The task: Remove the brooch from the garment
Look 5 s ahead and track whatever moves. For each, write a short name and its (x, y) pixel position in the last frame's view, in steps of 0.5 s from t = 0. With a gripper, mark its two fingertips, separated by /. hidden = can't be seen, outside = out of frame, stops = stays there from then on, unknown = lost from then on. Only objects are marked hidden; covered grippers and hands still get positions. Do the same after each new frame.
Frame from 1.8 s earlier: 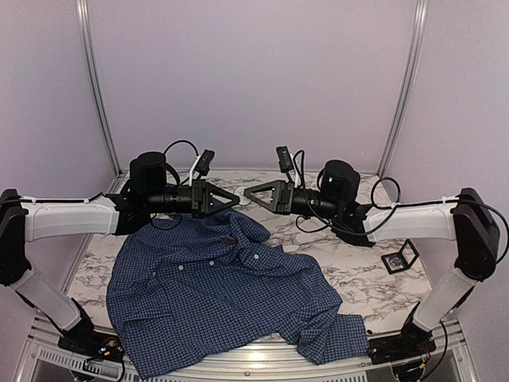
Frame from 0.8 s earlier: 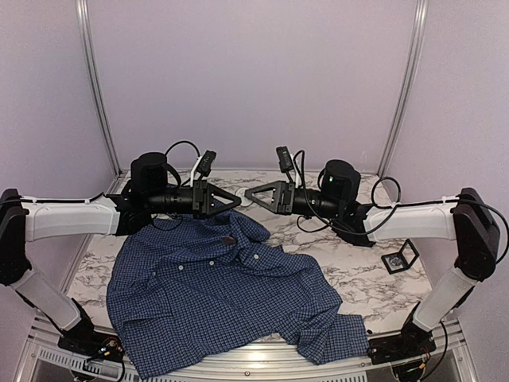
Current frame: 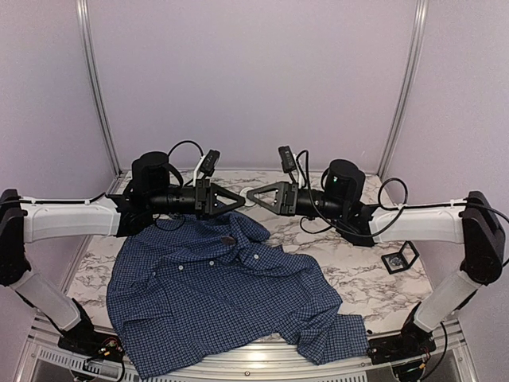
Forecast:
round orange brooch with white back: (248, 197) (250, 196) (251, 193) (252, 191) (252, 189) (252, 189) (253, 189) (254, 190) (254, 190) (253, 187) (245, 170)
left gripper: (245, 201)/(245, 200) (247, 201)/(247, 199) (248, 198)/(248, 197) (249, 196)/(249, 195) (250, 195)/(250, 193) (250, 195)/(250, 193) (251, 195)/(251, 194) (251, 196)/(251, 194) (251, 195)/(251, 194) (249, 193)/(249, 191) (241, 177)/(240, 174)
right gripper: (247, 194)/(248, 193) (248, 193)/(250, 193) (249, 190)/(251, 190) (251, 188)/(252, 187) (251, 185)/(252, 185) (251, 185)/(252, 185) (252, 186)/(253, 185) (254, 184)/(255, 182) (258, 177)/(260, 177) (261, 171)/(262, 170) (259, 153)/(261, 152)

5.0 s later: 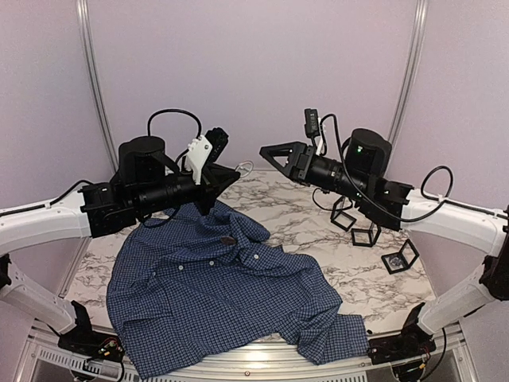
round orange brooch with white back: (244, 169) (228, 169) (228, 169) (227, 170) (228, 172) (228, 172) (232, 172) (253, 175) (290, 184) (332, 209) (358, 234)
left gripper: (240, 175)/(239, 173) (224, 174)/(221, 171) (222, 172)/(220, 170) (223, 172)/(220, 171) (224, 174)/(221, 173) (225, 178)/(219, 170) (227, 180)/(209, 161) (226, 172)/(186, 148) (217, 179)/(171, 156) (206, 176)/(171, 159) (208, 180)/(176, 161)
right gripper: (259, 151)/(261, 150) (250, 151)/(251, 150) (241, 162)/(242, 161) (234, 168)/(235, 166) (231, 170)/(233, 168) (231, 170)/(233, 169) (235, 170)/(237, 169) (255, 175)/(257, 173) (293, 184)/(295, 183) (334, 209)/(335, 208) (359, 233)/(361, 232)

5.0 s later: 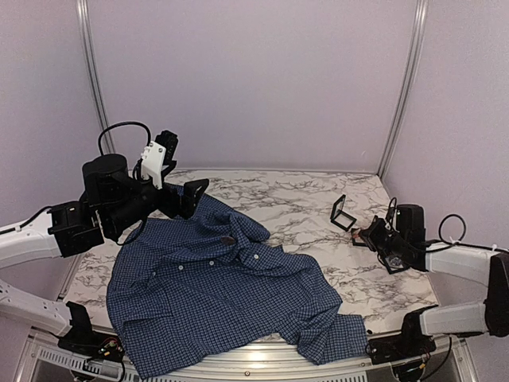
round orange brooch with white back: (359, 235) (363, 236) (367, 238) (374, 238) (378, 236) (376, 236) (373, 237) stops
right gripper: (360, 234)/(361, 232) (364, 236)/(365, 234) (367, 238)/(368, 236) (373, 237)/(375, 235) (377, 234)/(378, 232) (375, 235)/(376, 233) stops

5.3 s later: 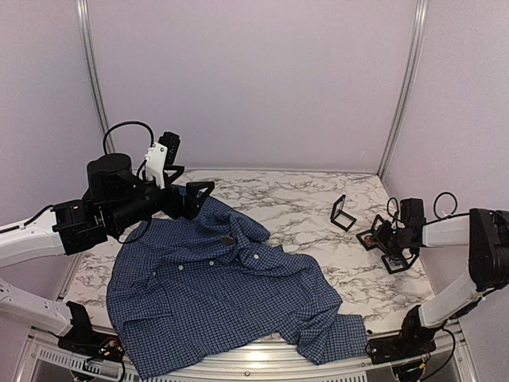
left gripper: (215, 183)/(185, 167) (214, 192)/(190, 185) (211, 214)/(190, 203) (211, 231)/(187, 219) (210, 243)/(201, 229) (210, 251)/(213, 235) (215, 250)/(217, 238) (221, 249)/(220, 240) (225, 248)/(223, 242) (224, 249)/(223, 244) (223, 250)/(223, 247)
right gripper: (371, 238)/(375, 230) (356, 227)/(359, 221) (305, 205)/(309, 201) (242, 216)/(245, 211) (232, 230)/(233, 225) (232, 240)/(231, 235) (229, 244)/(228, 239) stops

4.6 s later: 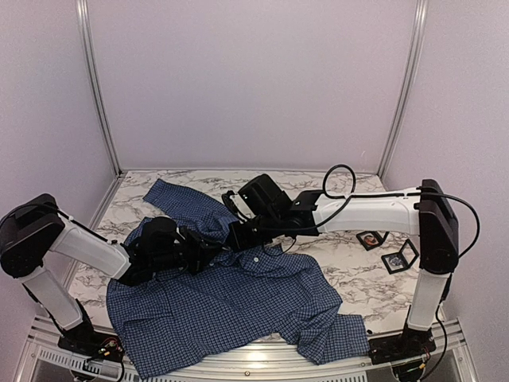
round dark brooch with white back: (224, 248) (225, 249) (216, 238) (214, 234) (215, 231) (214, 224) (206, 210) (197, 207) (192, 231) (192, 243) (196, 236)
left gripper: (223, 250)/(223, 245) (223, 251)/(223, 247) (216, 241)/(215, 238) (213, 236)/(212, 234) (214, 234)/(213, 231) (213, 227)/(212, 225) (208, 215)/(206, 213) (199, 212)/(197, 210) (194, 236)/(191, 234) (192, 247)/(190, 244) (196, 240)/(194, 238)
right gripper: (227, 246)/(225, 243) (231, 244)/(230, 241) (235, 247)/(234, 244) (238, 250)/(237, 247) (242, 250)/(240, 246) (238, 247)/(236, 244) (218, 239)/(216, 234) (208, 230)/(207, 226) (197, 212)/(197, 208) (201, 231)/(200, 228) (206, 236)/(205, 233)

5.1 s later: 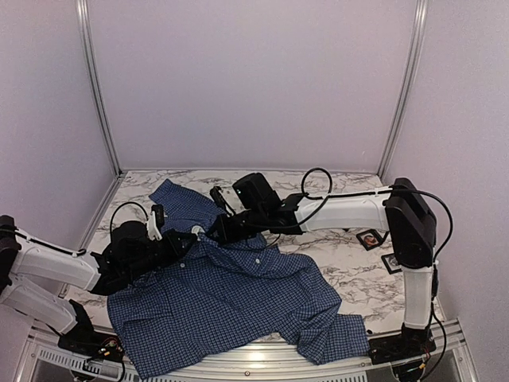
left gripper: (197, 238)/(196, 236) (198, 229)/(196, 226) (199, 226)/(198, 224) (199, 236)/(197, 234) (203, 242)/(201, 239) (203, 244)/(201, 241) (207, 247)/(202, 242) (209, 247)/(202, 241) (209, 244)/(201, 239) (208, 241)/(200, 236) (204, 239)/(198, 234)
right gripper: (207, 236)/(206, 233) (210, 227)/(209, 225) (211, 225)/(210, 223) (210, 223)/(210, 220) stops

